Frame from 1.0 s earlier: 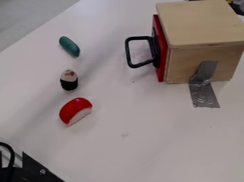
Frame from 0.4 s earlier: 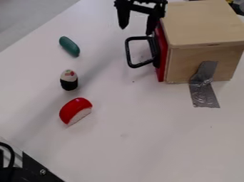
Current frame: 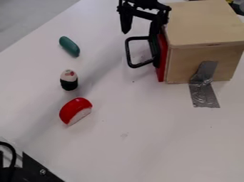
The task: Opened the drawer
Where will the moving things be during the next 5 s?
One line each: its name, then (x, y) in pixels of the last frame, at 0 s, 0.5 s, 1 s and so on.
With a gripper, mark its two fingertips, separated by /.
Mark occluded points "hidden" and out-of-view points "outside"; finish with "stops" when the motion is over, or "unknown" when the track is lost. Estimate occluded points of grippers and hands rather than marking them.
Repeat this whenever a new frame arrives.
wooden drawer with red front and black handle: (191, 46) (191, 46) (191, 46) (191, 46) (190, 46) (189, 46) (188, 46) (183, 45) (179, 44) (176, 44) (174, 43)
black gripper: (125, 34)/(150, 42) (124, 37)/(148, 45) (121, 38)/(145, 44) (114, 38)/(138, 43) (109, 42)/(134, 47) (106, 51)/(130, 57) (108, 55)/(128, 61) (112, 57)/(122, 60) (111, 57)/(118, 58) (110, 56)/(116, 57) (109, 55)/(115, 56)

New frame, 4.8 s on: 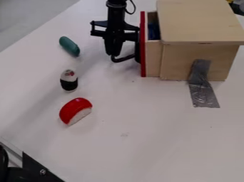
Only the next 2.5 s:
wooden drawer with red front and black handle: (175, 43) (174, 43) (162, 43) (159, 43) (157, 42) (156, 41)
black gripper: (109, 55)/(116, 57) (108, 54)/(114, 56) (96, 53)/(102, 54) (93, 53)/(100, 54) (91, 50)/(98, 51) (89, 45)/(96, 46)

